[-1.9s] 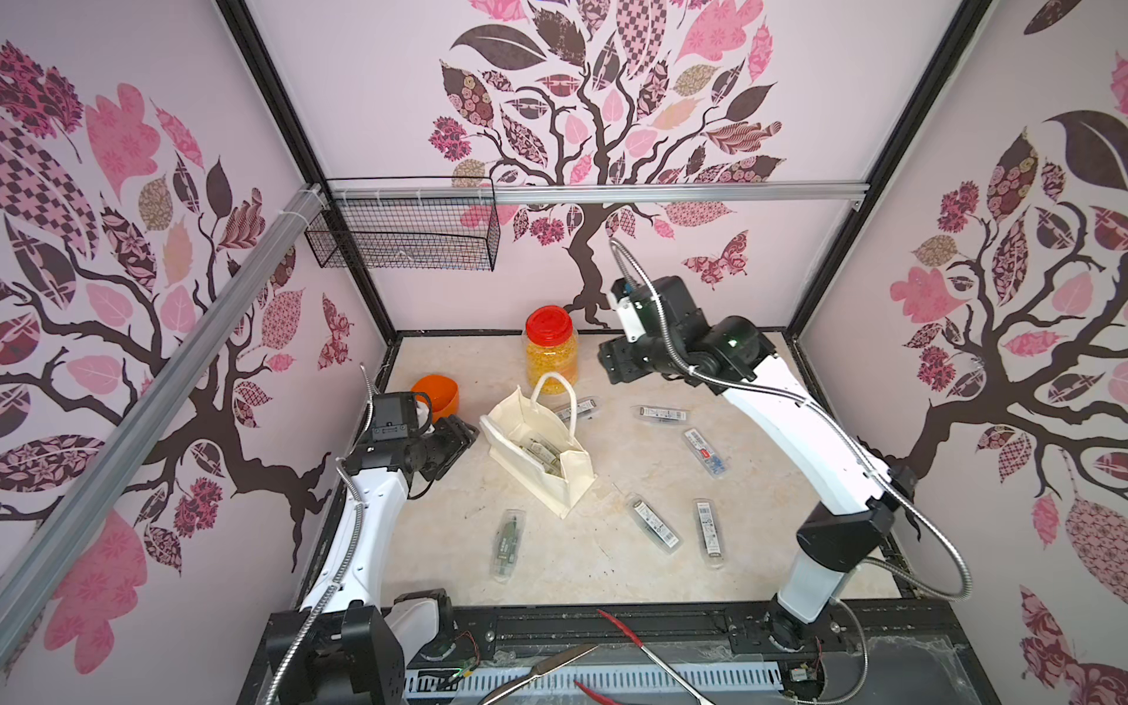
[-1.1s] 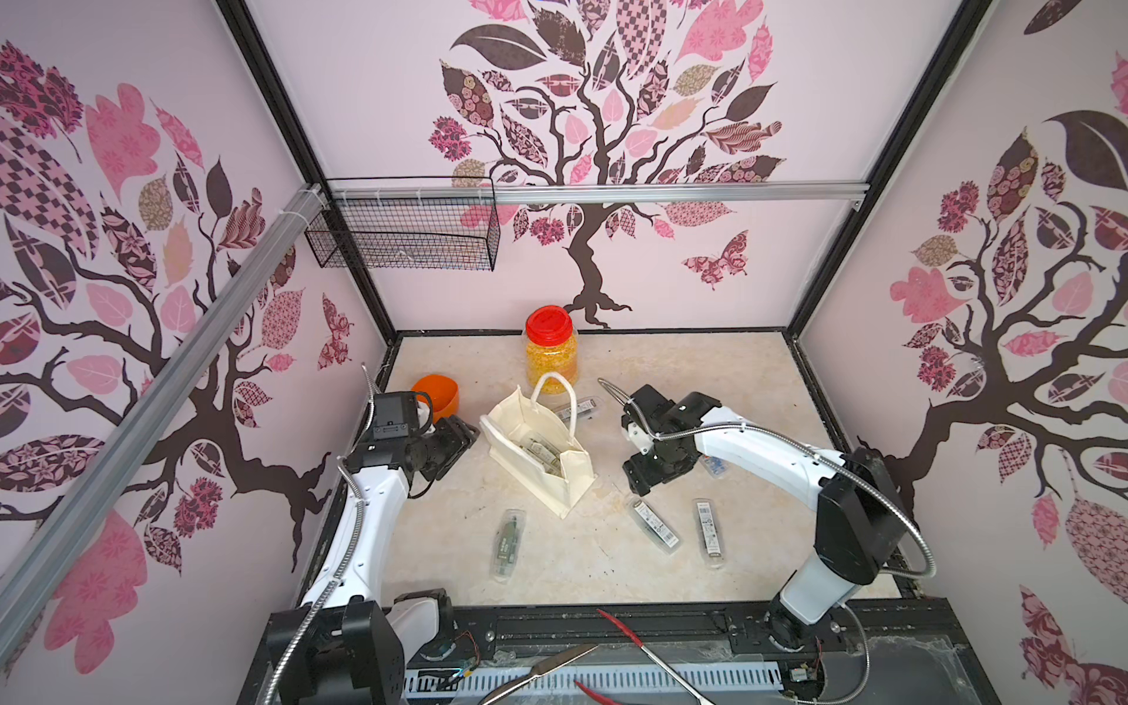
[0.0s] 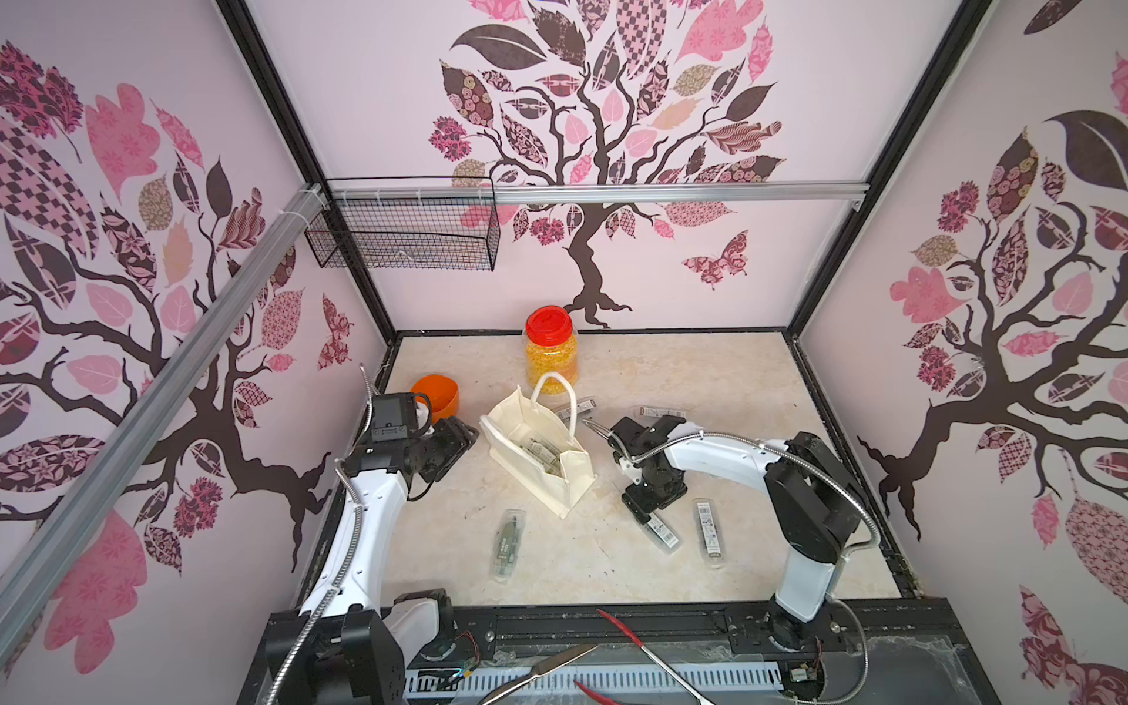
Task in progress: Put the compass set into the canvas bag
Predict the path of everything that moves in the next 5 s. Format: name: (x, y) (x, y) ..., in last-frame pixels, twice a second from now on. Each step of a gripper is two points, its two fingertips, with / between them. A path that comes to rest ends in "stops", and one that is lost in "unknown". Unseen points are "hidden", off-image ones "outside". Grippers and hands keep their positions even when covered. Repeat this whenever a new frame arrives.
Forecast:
clear compass case with white label: (656, 523) (656, 525) (657, 522) (649, 499) (644, 484) (646, 483) (647, 482) (650, 452) (631, 360) (584, 372) (532, 414)
robot's right gripper: (639, 522)/(665, 503) (635, 518)/(659, 500) (638, 517)/(656, 503) (626, 490)/(643, 478) (620, 479)/(645, 463) (634, 497)/(660, 481) (636, 492)/(655, 481) (640, 469)/(658, 460) (626, 373)/(648, 364) (556, 395)/(574, 381) (526, 436)/(543, 421)

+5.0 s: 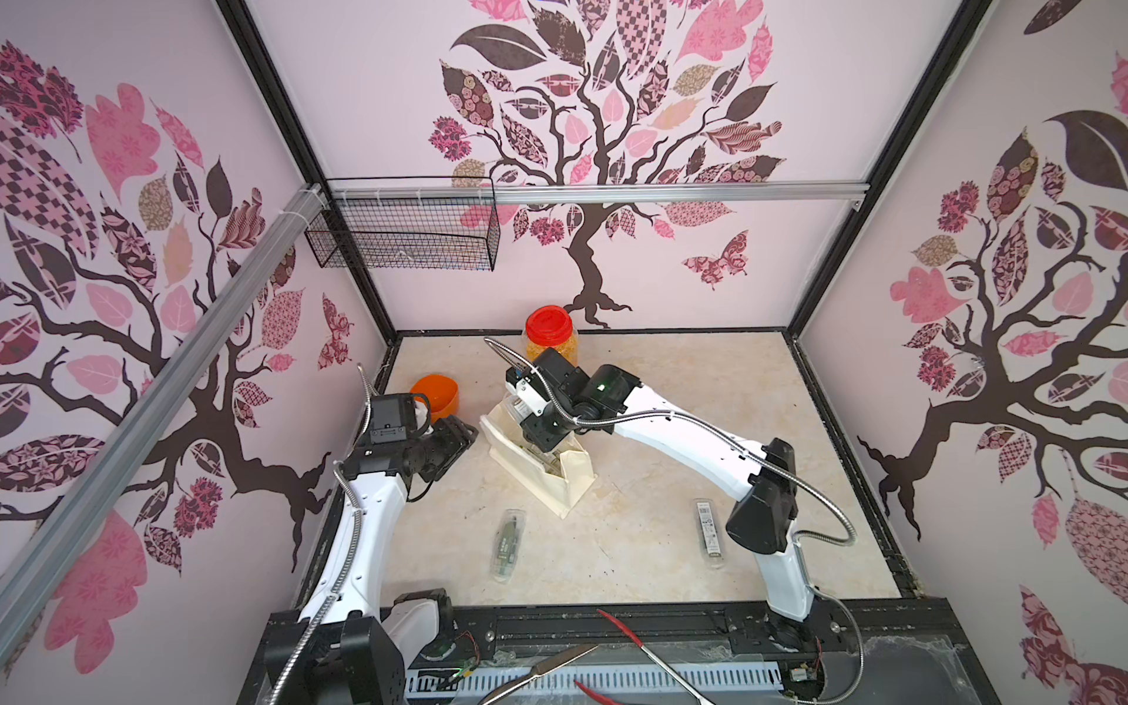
clear compass case with white label: (532, 416) (532, 435) hidden hidden hidden (538, 453) stops
clear compass case with white label: (708, 532) (708, 532) (708, 532) (708, 532) (708, 532) (708, 532) (708, 532) (710, 532) (684, 498) (678, 489) (675, 485)
robot's right gripper: (526, 437)/(543, 422) (530, 457)/(546, 441) (535, 467)/(555, 448) (524, 441)/(551, 418) (615, 363)/(650, 351) (676, 465)/(714, 461) (685, 507)/(718, 505) (691, 520)/(717, 520) (670, 487)/(691, 486) (652, 470)/(681, 469) (660, 485)/(684, 482)

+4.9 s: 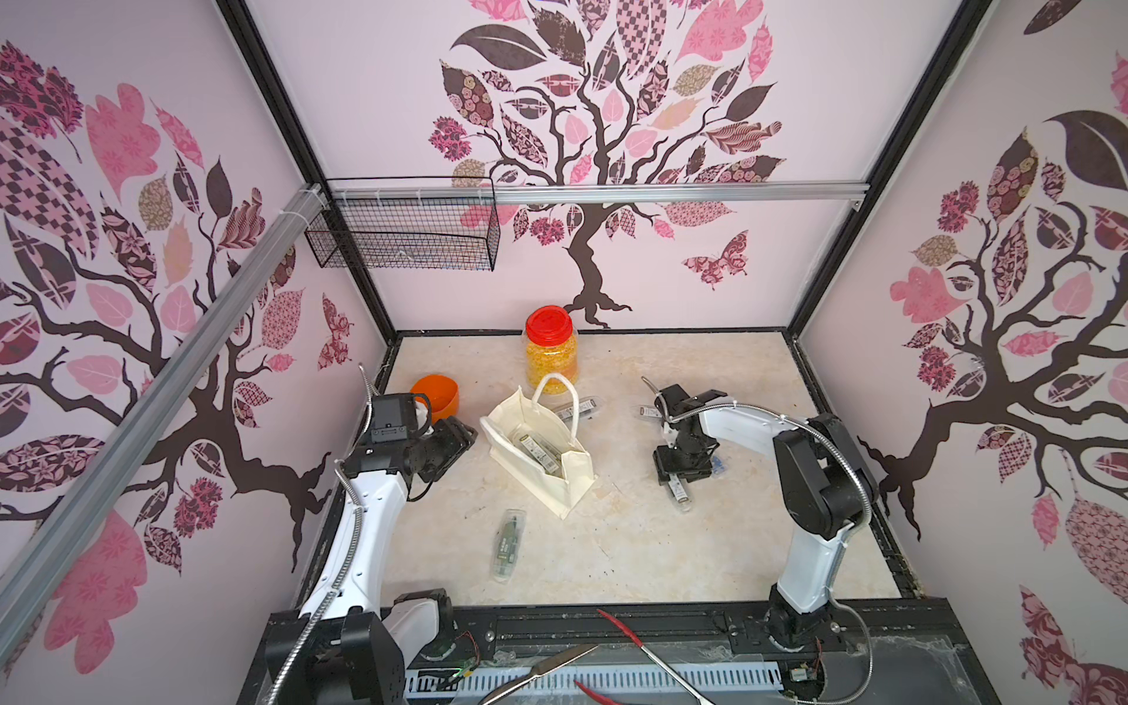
clear compass case with white label: (675, 485) (673, 485) (665, 424) (593, 386) (552, 400) (534, 434) (525, 420) (534, 441) hidden hidden hidden
robot's left gripper: (456, 454)/(476, 433) (457, 454)/(477, 433) (457, 454)/(477, 433) (458, 453)/(477, 432) (450, 458)/(470, 437) (447, 463)/(468, 441) (448, 467)/(469, 445) (448, 470)/(469, 448) (448, 477)/(470, 455) (449, 491)/(473, 470) (450, 498)/(476, 479)
robot's right gripper: (660, 484)/(686, 482) (660, 485)/(681, 483) (653, 430)/(673, 428) (584, 385)/(604, 374) (527, 434)/(543, 417) (523, 439)/(539, 423) (511, 419)/(528, 403) (531, 463)/(546, 447) (534, 472)/(552, 454) (527, 473)/(551, 449) (518, 463)/(548, 434)

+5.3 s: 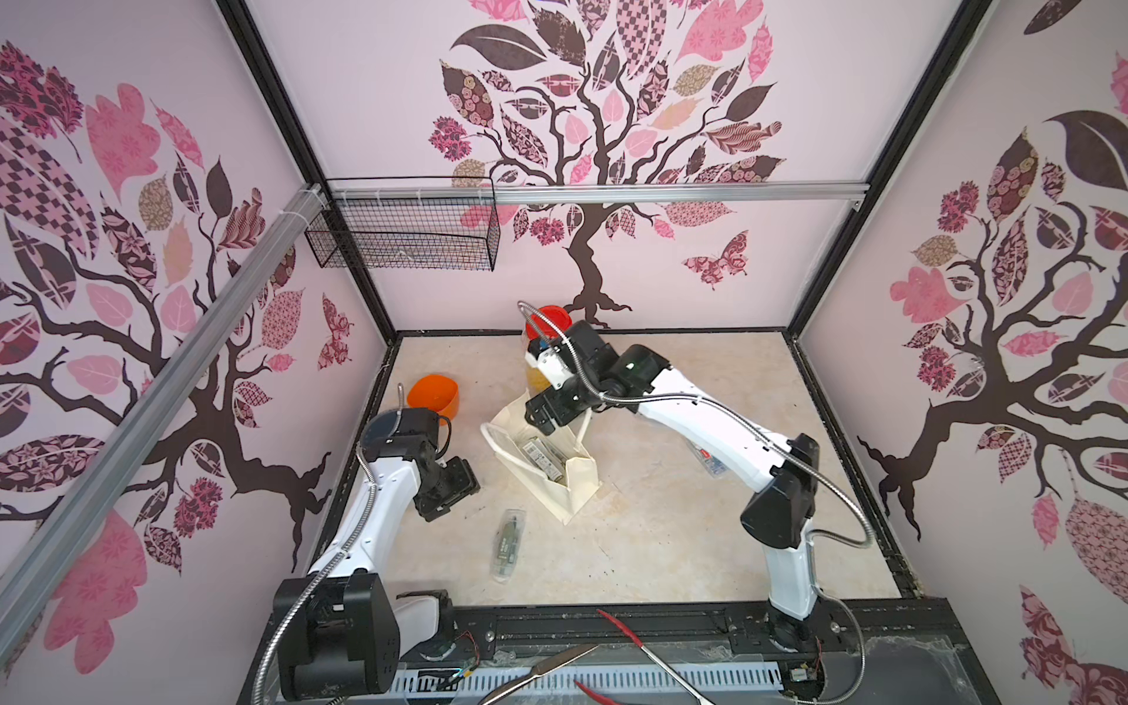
clear case with green compass: (508, 543) (508, 543) (508, 543) (508, 543) (508, 543) (506, 546) (489, 534) (478, 518) stops
robot's left gripper: (450, 508)/(477, 490) (468, 514)/(500, 502) (482, 523)/(516, 513) (489, 532)/(522, 524) (493, 536)/(525, 530) (496, 531)/(522, 527) (478, 522)/(498, 517) (464, 511)/(483, 498) (459, 506)/(487, 487) (457, 520)/(488, 502) (461, 524)/(490, 507)
robot's right gripper: (528, 420)/(562, 395) (584, 395)/(622, 377) (608, 402)/(647, 389) (608, 408)/(647, 394) (611, 410)/(649, 397) (614, 405)/(653, 393) stops

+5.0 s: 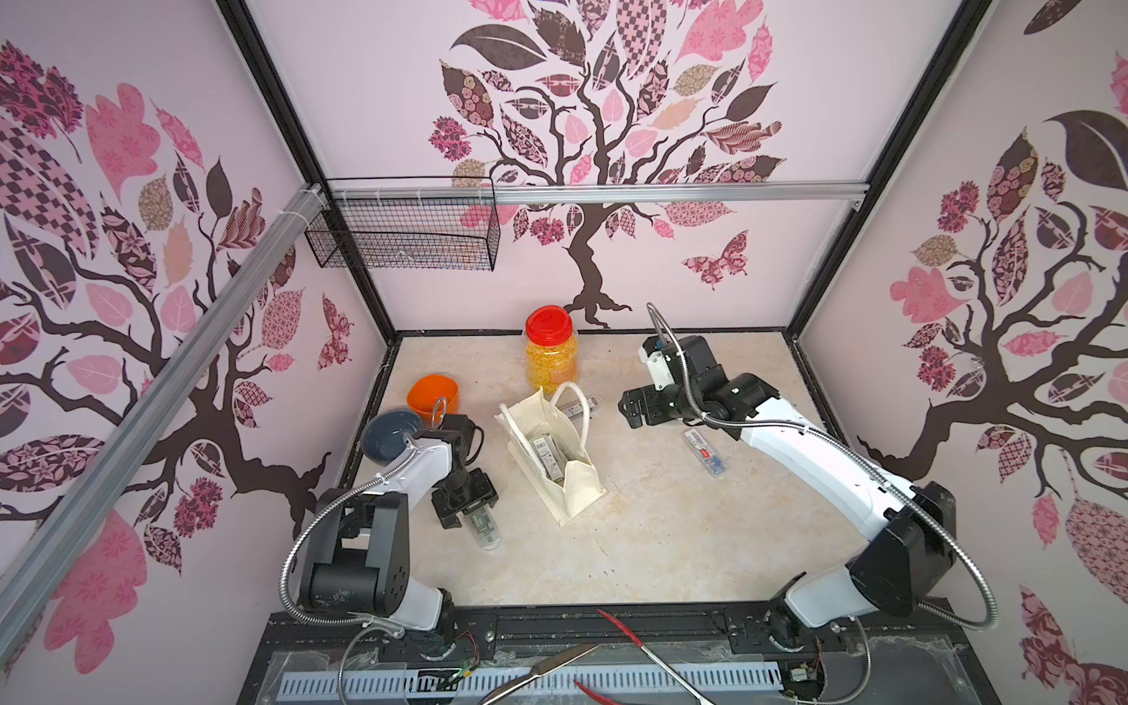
clear case with green compass: (478, 516) (478, 518) (478, 518) (476, 500) (474, 448) (476, 398) (506, 379) (533, 392) (541, 413) (543, 432) (546, 439)
robot's left gripper: (461, 524)/(490, 507) (465, 529)/(489, 514) (469, 526)/(487, 515) (468, 508)/(486, 498) (464, 460)/(482, 448) (459, 395)/(477, 382) (497, 375)/(515, 364) (525, 385)/(543, 374) (528, 410)/(545, 398) (530, 424)/(546, 412) (534, 433)/(551, 421)
robot's right gripper: (620, 406)/(660, 396) (622, 406)/(662, 395) (626, 412)/(667, 401) (631, 409)/(673, 398) (640, 403)/(683, 391) (643, 403)/(687, 392) (648, 409)/(692, 399) (654, 420)/(696, 414) stops

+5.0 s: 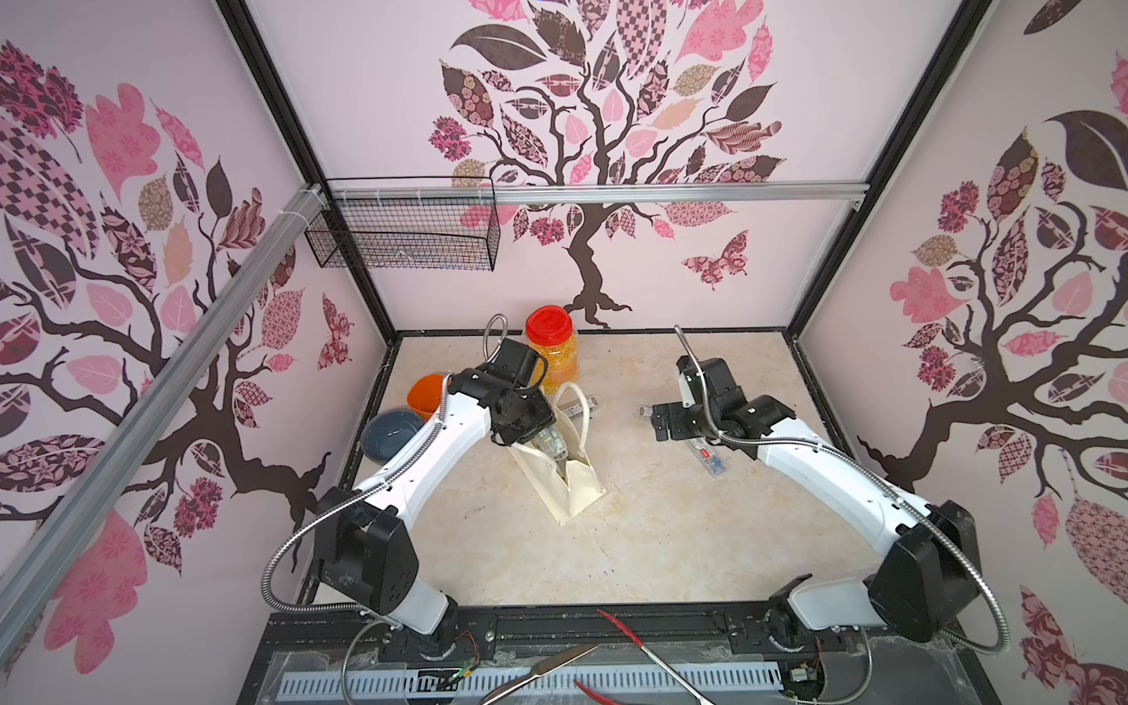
robot's left gripper: (534, 433)/(551, 421) (533, 443)/(550, 431) (532, 445)/(552, 430) (532, 439)/(554, 422) (516, 410)/(543, 395) (465, 387)/(494, 374) (438, 396)/(466, 381) (443, 406)/(470, 391) (447, 413)/(473, 397) stops
robot's right gripper: (653, 420)/(695, 414) (655, 422)/(697, 417) (655, 422)/(697, 417) (655, 423)/(697, 418) (658, 414)/(702, 410) (662, 407)/(707, 402) (687, 435)/(731, 434) (682, 449)/(723, 450) (677, 452)/(715, 454) (674, 457)/(708, 461) (683, 452)/(713, 455)

